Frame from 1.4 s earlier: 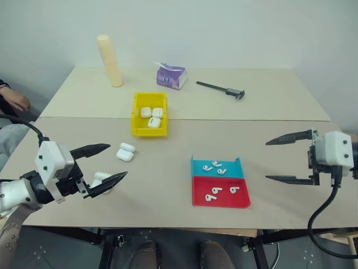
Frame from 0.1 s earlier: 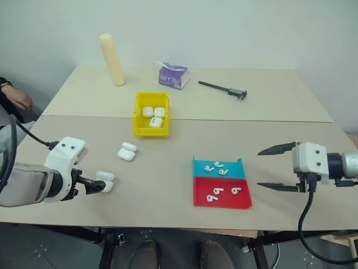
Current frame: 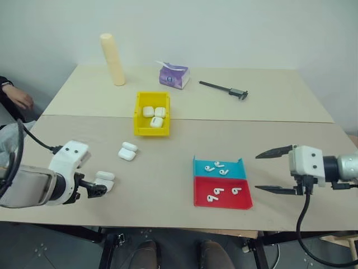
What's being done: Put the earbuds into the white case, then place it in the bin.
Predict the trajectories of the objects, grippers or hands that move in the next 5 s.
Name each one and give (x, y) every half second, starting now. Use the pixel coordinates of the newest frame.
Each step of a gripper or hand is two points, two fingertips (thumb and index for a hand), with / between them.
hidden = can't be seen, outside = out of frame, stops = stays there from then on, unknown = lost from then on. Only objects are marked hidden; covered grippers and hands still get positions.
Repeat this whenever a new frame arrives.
white earbud charging case: (103, 182) (105, 181) (106, 181) (109, 180) (110, 163) (163, 142) (174, 158) (176, 161) (178, 163) stops
left gripper: (89, 163)/(107, 189) (93, 167)/(111, 189) (97, 172)/(115, 188) (101, 176)/(117, 187) (102, 159)/(117, 172) (157, 137)/(174, 150) (167, 151)/(184, 166) (169, 153)/(186, 170) (171, 155)/(188, 173) stops
right gripper: (255, 157)/(255, 187) (256, 159)/(255, 188) (257, 161)/(255, 189) (258, 162)/(256, 190) (261, 159)/(258, 188) (257, 149)/(262, 179) (235, 174)/(241, 196) (234, 179)/(239, 196) (233, 183)/(238, 197) (234, 185)/(239, 196) (236, 185)/(239, 195)
human hand: (32, 102)/(31, 109) (33, 102)/(32, 109) (34, 101)/(32, 109) (33, 102)/(30, 110) (31, 101)/(27, 110) (18, 96)/(15, 103) (2, 94)/(1, 99) (5, 100)/(3, 106) (7, 104)/(5, 110) stops

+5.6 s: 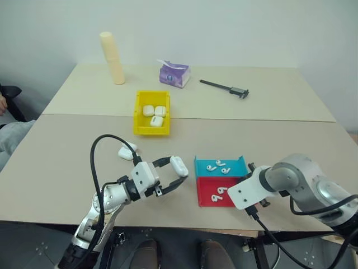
right gripper: (239, 186)/(242, 193) (237, 184)/(242, 196) (230, 180)/(235, 198) (223, 184)/(225, 196) (221, 187)/(223, 194) (221, 186)/(223, 196) (220, 185)/(223, 197) (220, 185)/(223, 198) (220, 188)/(222, 198) (220, 190)/(222, 197) (219, 191)/(220, 198)

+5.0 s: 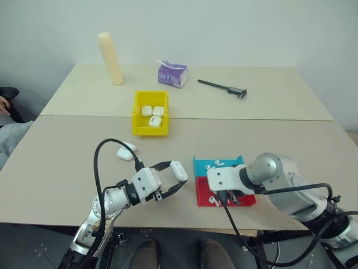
white earbud charging case: (178, 171) (178, 171) (178, 172) (178, 172) (179, 171) (184, 157) (187, 159) (189, 160) (187, 161) (178, 164) (168, 167)
white earbud: hidden hidden (224, 199) (224, 199) (224, 199) (221, 124) (208, 133) (195, 142) (187, 148) (178, 154) (170, 159)
left gripper: (173, 164)/(187, 180) (173, 164)/(187, 180) (173, 164)/(187, 181) (173, 164)/(187, 181) (173, 163)/(187, 180) (178, 149)/(195, 171) (180, 149)/(198, 174) (183, 149)/(202, 177) (181, 150)/(199, 178) (172, 153)/(188, 179) (164, 157)/(178, 180)
right gripper: (219, 191)/(220, 198) (218, 189)/(219, 196) (220, 191)/(222, 201) (221, 191)/(223, 202) (221, 193)/(222, 201) (218, 119)/(216, 130) (205, 127)/(204, 139) (192, 135)/(191, 148) (190, 138)/(189, 151) (199, 136)/(198, 152) (207, 135)/(207, 152)
human hand: (10, 106)/(10, 115) (4, 102)/(3, 106) (7, 101)/(2, 105) outside (4, 105)/(3, 111) outside outside (2, 110)/(1, 114) (2, 110)/(1, 114) outside outside

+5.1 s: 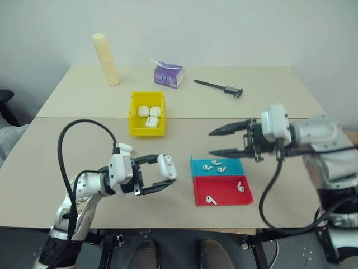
white earbud charging case: (167, 168) (157, 176) (157, 178) (159, 178) (159, 178) (158, 178) (159, 178) (159, 178) (159, 178) (166, 168) (183, 141)
white earbud: (168, 160) (158, 169) (157, 171) (159, 171) (159, 171) (158, 171) (159, 172) (159, 172) (159, 172) (166, 161) (183, 134)
left gripper: (162, 157)/(176, 180) (153, 167)/(166, 186) (152, 169)/(165, 188) (154, 169)/(167, 188) (154, 169)/(167, 188) (154, 169)/(167, 188) (155, 170)/(167, 188) (155, 170)/(167, 188) (155, 170)/(167, 188) (161, 160)/(175, 179) (176, 134)/(194, 154)
right gripper: (209, 134)/(209, 152) (215, 146)/(218, 159) (214, 153)/(218, 164) (214, 158)/(216, 166) (214, 159)/(216, 166) (214, 159)/(217, 166) (215, 159)/(217, 166) (215, 159)/(217, 166) (215, 159)/(217, 166) (220, 148)/(220, 154) (232, 119)/(229, 124)

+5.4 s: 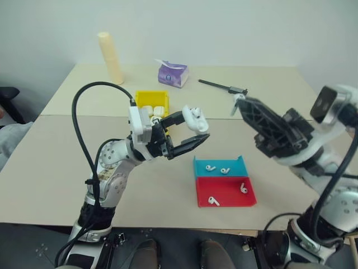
white earbud charging case: (196, 120) (201, 124) (202, 129) (204, 134) (201, 139) (200, 142) (200, 144) (200, 146) (200, 148) (204, 150) (208, 150)
white earbud: (196, 113) (201, 116) (203, 121) (205, 126) (203, 131) (202, 134) (202, 136) (202, 138) (202, 140) (206, 143) (210, 143)
white earbud: (237, 103) (230, 116) (221, 124) (212, 132) (214, 137) (213, 142) (209, 147) (206, 151) (205, 152) (206, 154) hidden
left gripper: (189, 114)/(210, 134) (193, 117)/(214, 138) (195, 122)/(216, 144) (197, 126)/(217, 149) (195, 130)/(213, 154) (195, 132)/(211, 157) (195, 134)/(209, 159) (195, 135)/(208, 161) (196, 137)/(208, 162) (200, 139)/(210, 164) (205, 139)/(215, 164)
right gripper: (242, 96)/(236, 101) (234, 110)/(228, 116) (224, 119)/(218, 125) (214, 127)/(208, 134) (215, 132)/(210, 140) (215, 138)/(209, 146) (211, 142)/(204, 153) (208, 146)/(200, 159) (213, 137)/(209, 145) (205, 137)/(205, 139) (192, 150)/(191, 152)

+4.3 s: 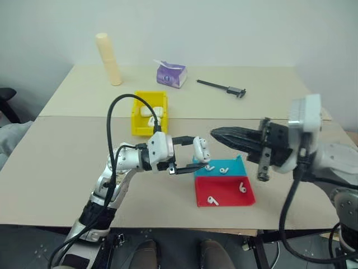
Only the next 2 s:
white earbud charging case: (202, 150) (206, 150) (205, 144) (175, 108) (154, 89)
left gripper: (199, 140)/(209, 164) (203, 139)/(213, 164) (202, 133)/(212, 157) (170, 103)/(182, 117) (148, 86)/(161, 94)
right gripper: (211, 131)/(210, 133) (197, 145)/(197, 147) (198, 145)/(197, 147) (207, 139)/(206, 141) (210, 138)/(210, 140)
human hand: (1, 113)/(1, 118) outside outside (31, 112)/(29, 118) (40, 114)/(36, 119)

